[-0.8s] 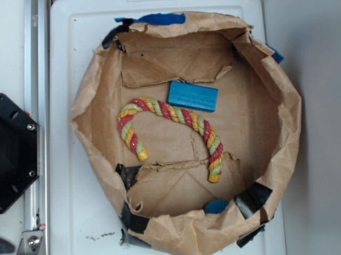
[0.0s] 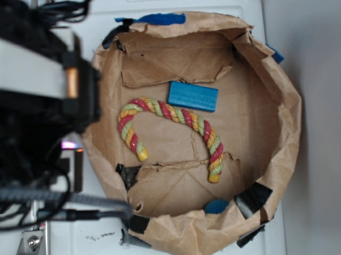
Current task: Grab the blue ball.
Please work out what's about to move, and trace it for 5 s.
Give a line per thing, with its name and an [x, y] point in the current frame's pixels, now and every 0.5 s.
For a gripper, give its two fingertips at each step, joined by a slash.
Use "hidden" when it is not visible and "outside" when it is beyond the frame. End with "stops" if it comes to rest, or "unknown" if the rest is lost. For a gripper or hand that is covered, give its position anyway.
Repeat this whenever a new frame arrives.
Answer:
robot's right gripper: [98, 85]/[87, 169] [128, 94]/[98, 167] [144, 89]/[124, 155] [167, 108]/[154, 167] [203, 142]/[186, 197] [200, 155]/[173, 211] [223, 151]/[193, 202] [248, 134]/[216, 179] [230, 151]/[191, 186] [228, 189]/[187, 215] [228, 207]/[185, 231]

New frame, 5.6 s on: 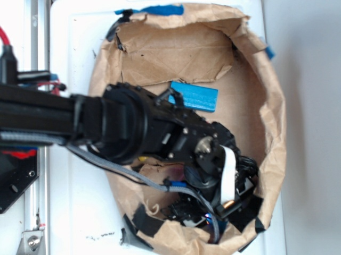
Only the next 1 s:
robot's right gripper: [235, 211]/[203, 232] [228, 206]/[204, 222] [214, 150]/[197, 173]

